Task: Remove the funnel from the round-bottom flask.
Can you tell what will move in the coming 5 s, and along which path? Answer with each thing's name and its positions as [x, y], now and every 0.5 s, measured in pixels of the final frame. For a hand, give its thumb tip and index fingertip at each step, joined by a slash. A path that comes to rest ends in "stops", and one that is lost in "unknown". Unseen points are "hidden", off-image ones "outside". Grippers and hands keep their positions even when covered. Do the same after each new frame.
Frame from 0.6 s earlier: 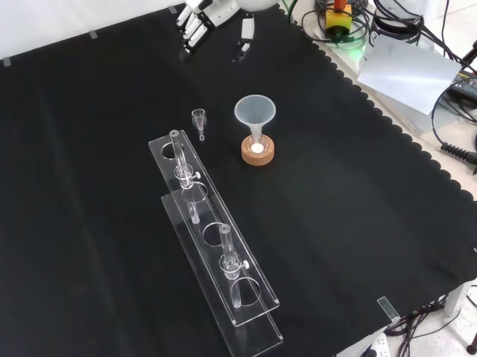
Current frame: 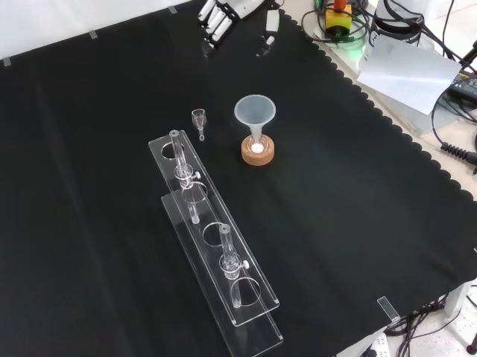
translucent plastic funnel: [255, 115] [255, 115] [255, 115] [255, 115] [255, 115] [255, 115] [255, 115] [255, 115] [256, 111] [255, 98] [251, 77]
white five-fingered robot hand: [259, 55]/[208, 55] [276, 71]/[221, 75] [292, 87]/[234, 96] [291, 100]/[233, 114] [290, 104]/[229, 122] [286, 106]/[226, 125] [284, 109]/[225, 128] [284, 112]/[226, 131] [285, 111]/[229, 128] [284, 101]/[227, 112] [280, 83]/[221, 89]

